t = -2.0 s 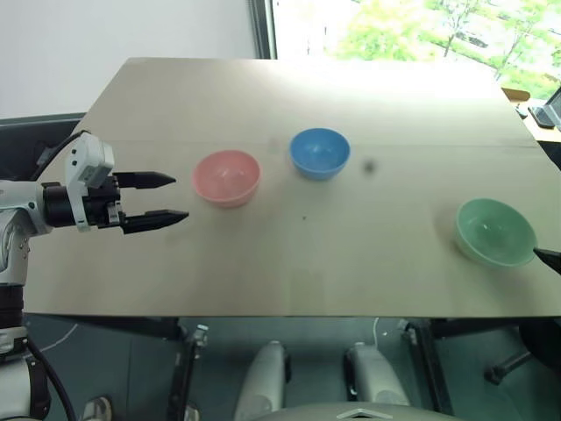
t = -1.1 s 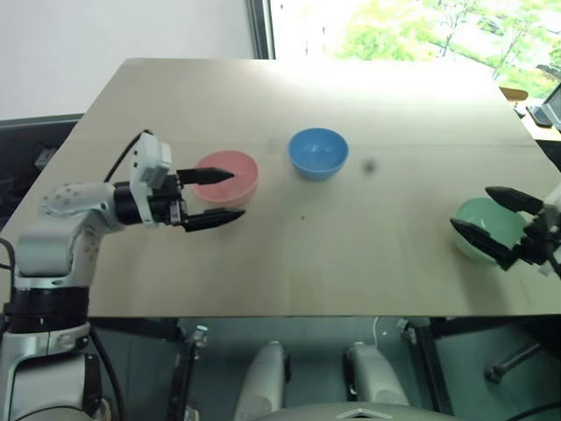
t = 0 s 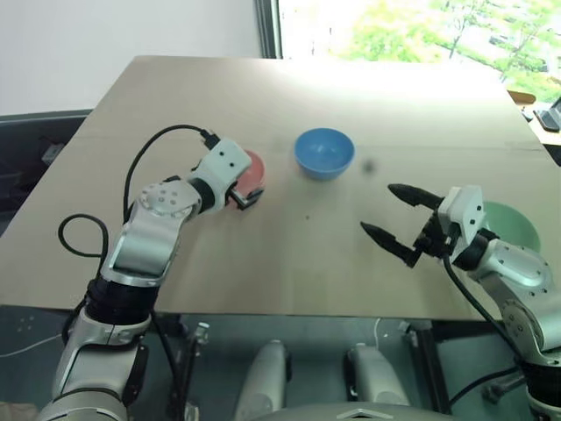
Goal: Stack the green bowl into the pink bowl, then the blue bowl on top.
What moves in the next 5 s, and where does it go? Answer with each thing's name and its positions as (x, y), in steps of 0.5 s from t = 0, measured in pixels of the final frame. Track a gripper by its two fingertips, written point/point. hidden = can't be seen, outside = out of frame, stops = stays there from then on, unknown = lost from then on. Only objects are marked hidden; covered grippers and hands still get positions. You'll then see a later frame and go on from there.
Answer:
pink bowl: (231, 177) (231, 177) (247, 181) (304, 197) (331, 203) (331, 203) (328, 203) (325, 203) (328, 204) stops
green bowl: (500, 234) (500, 234) (500, 234) (500, 234) (500, 234) (500, 234) (483, 220) (427, 192) (332, 189) (324, 199) (330, 200)
left gripper: (244, 172)/(264, 189) (247, 187)/(266, 213) (258, 196)/(268, 209) (302, 216)/(304, 230) (324, 216)/(319, 235) (312, 192)/(309, 215) (306, 179)/(305, 203) (296, 176)/(298, 199) (273, 174)/(278, 196) (267, 169)/(272, 188) (289, 152)/(287, 166)
right gripper: (360, 222)/(387, 186) (363, 222)/(384, 182) (369, 223)/(392, 184) (382, 230)/(408, 192) (399, 235)/(429, 204) (426, 237)/(464, 221) (427, 228)/(458, 220) (392, 209)/(408, 204) (310, 218)/(321, 200) (310, 209)/(328, 172) (367, 196)/(396, 165)

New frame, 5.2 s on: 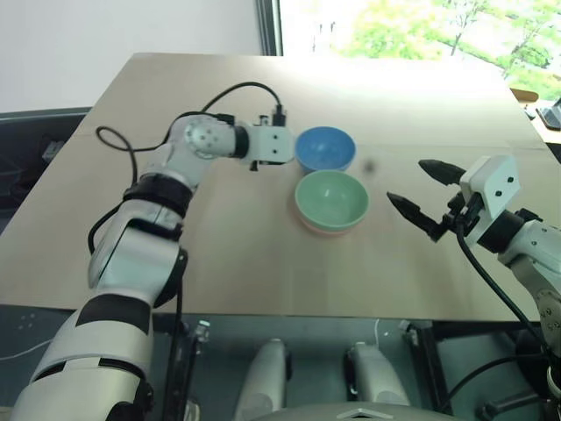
blue bowl: (325, 152) (319, 142) (311, 139) (312, 139) (313, 139) (315, 138) (316, 137) (323, 162) (330, 186) (332, 195) (330, 192)
left gripper: (296, 146)/(292, 158) (306, 151)/(300, 164) (310, 150)/(299, 162) (316, 146)/(301, 158) (298, 141)/(294, 157) (305, 148)/(299, 162) (309, 153)/(303, 165) (313, 166)/(303, 185) (317, 180)/(303, 204) (309, 174)/(302, 202) (275, 160)/(287, 183)
right gripper: (387, 192)/(418, 162) (387, 194)/(420, 163) (395, 199)/(428, 168) (405, 206)/(437, 174) (392, 206)/(424, 172) (387, 206)/(418, 173) (387, 206)/(419, 173) (391, 211)/(421, 179) (394, 217)/(424, 184) (390, 218)/(419, 184) (382, 219)/(409, 185)

